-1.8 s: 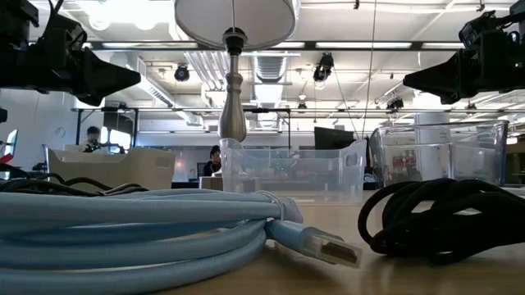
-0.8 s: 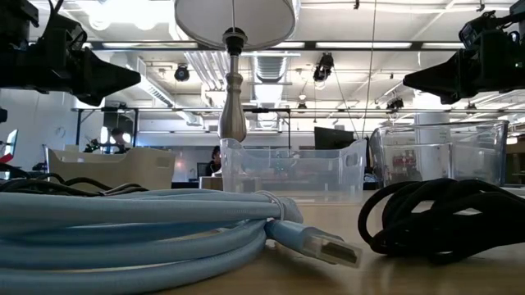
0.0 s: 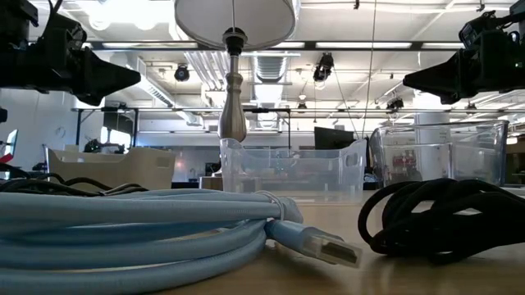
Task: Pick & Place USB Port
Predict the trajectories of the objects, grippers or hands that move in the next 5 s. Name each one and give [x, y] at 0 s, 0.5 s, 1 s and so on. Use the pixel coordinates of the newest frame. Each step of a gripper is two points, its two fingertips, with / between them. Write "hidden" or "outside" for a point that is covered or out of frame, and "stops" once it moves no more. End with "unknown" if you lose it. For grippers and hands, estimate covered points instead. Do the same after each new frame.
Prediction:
black looped cable: [56, 186] [56, 186] [56, 186] [56, 186] [56, 186] [57, 185] [60, 183] [84, 147] hidden hidden hidden
robot's left gripper: [137, 82]/[136, 80] [135, 57]/[132, 53] [134, 55]/[124, 46] [124, 95]/[109, 86] [83, 130]/[61, 121] [61, 183]/[33, 183] [50, 210]/[33, 211] [103, 141]/[102, 141] [137, 95]/[136, 96] [134, 144]/[134, 144] [130, 156]/[130, 158]
robot's right gripper: [404, 82]/[403, 83] [404, 81]/[403, 84] [404, 82]/[403, 83] [404, 79]/[403, 82] [405, 56]/[403, 62] stops

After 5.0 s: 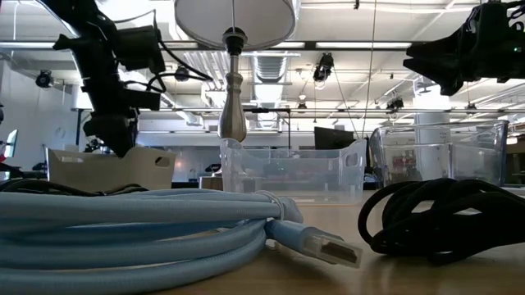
black bundled cable: [72, 193] [72, 193] [72, 193] [72, 193] [75, 193] [84, 192] [99, 130] [90, 99] [107, 112] hidden hidden
robot's left gripper: [130, 156]/[130, 158] [148, 137]/[148, 140] [154, 109]/[154, 101] [125, 139]/[127, 130] [117, 194]/[123, 191] [125, 200]/[125, 200] [134, 124]/[134, 124] [115, 94]/[116, 94] [125, 110]/[125, 111] [126, 140]/[125, 141] [119, 155]/[115, 158]
robot's right gripper: [405, 55]/[402, 64] [405, 55]/[402, 64] [405, 55]/[402, 64] [407, 43]/[404, 54] [405, 56]/[408, 63] [412, 19]/[408, 29] [376, 10]/[372, 23] [312, 13]/[306, 26] [272, 35]/[269, 44] [260, 30]/[255, 41] [309, 22]/[294, 45]

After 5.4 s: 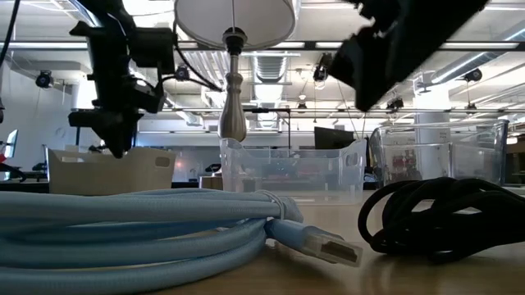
black cable with red tie: [484, 221] [486, 221] [477, 217] [459, 194] [403, 108] [312, 19] [252, 17] [235, 14] [231, 15] [219, 46] [188, 81]
robot's left gripper: [127, 145]/[120, 151] [135, 118]/[130, 120] [146, 114]/[141, 113] [169, 74]/[160, 70] [185, 24]/[174, 16] [199, 22]/[188, 16] outside outside outside [213, 13]/[212, 10] [190, 43]/[191, 41]
robot's right gripper: [394, 83]/[365, 109] outside/[522, 168] outside/[522, 241] outside/[514, 239] [443, 73]/[441, 74] [310, 22]/[310, 22] [242, 17]/[243, 17] [224, 7]/[224, 7] [218, 6]/[219, 7] [219, 16]/[225, 21] [230, 6]/[236, 14]

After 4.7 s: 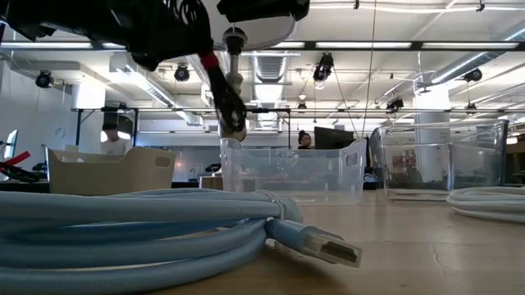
black cable with red tie: [212, 66] [172, 91] [132, 116] [99, 138] [101, 144] [102, 145] [98, 155] [96, 161] stops
robot's left gripper: [208, 43]/[208, 41] [167, 57]/[168, 57] [123, 94]/[125, 95] [104, 123]/[108, 125] [107, 124]/[118, 130] [120, 110]/[131, 117] [147, 95]/[157, 101] [131, 95]/[127, 102] [73, 118]/[63, 121] [84, 136]/[70, 145] [85, 145]/[70, 156]
robot's right gripper: [220, 11]/[228, 17] [231, 8]/[237, 15] [231, 8]/[237, 15] [231, 8]/[237, 15] [231, 8]/[236, 18] [231, 10]/[236, 20] [231, 10]/[236, 20] [232, 12]/[236, 21] [235, 19]/[239, 28] stops

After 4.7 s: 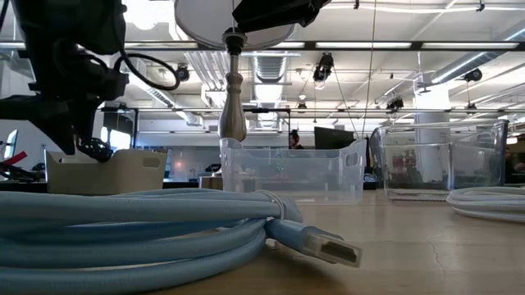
black cable with red tie: [96, 161] [102, 162] [108, 163] [118, 161] [114, 144] [99, 143] [102, 158] [108, 163] hidden hidden hidden
robot's left gripper: [88, 138]/[73, 148] [84, 147]/[68, 159] [108, 139]/[94, 150] [125, 136]/[125, 137] [121, 100]/[121, 100] [116, 107]/[116, 107] [126, 129]/[126, 131] [128, 135]/[127, 147] [129, 127]/[130, 137] [137, 90]/[138, 87] [136, 78]/[130, 70]
robot's right gripper: [235, 21]/[239, 29] [235, 21]/[239, 29] [235, 21]/[239, 29] [235, 21]/[240, 30] [235, 21]/[240, 30] [235, 21]/[240, 30] [235, 21]/[240, 29] [236, 20]/[240, 29] [235, 18]/[239, 28] [241, 23]/[245, 37] [240, 75]/[241, 88]

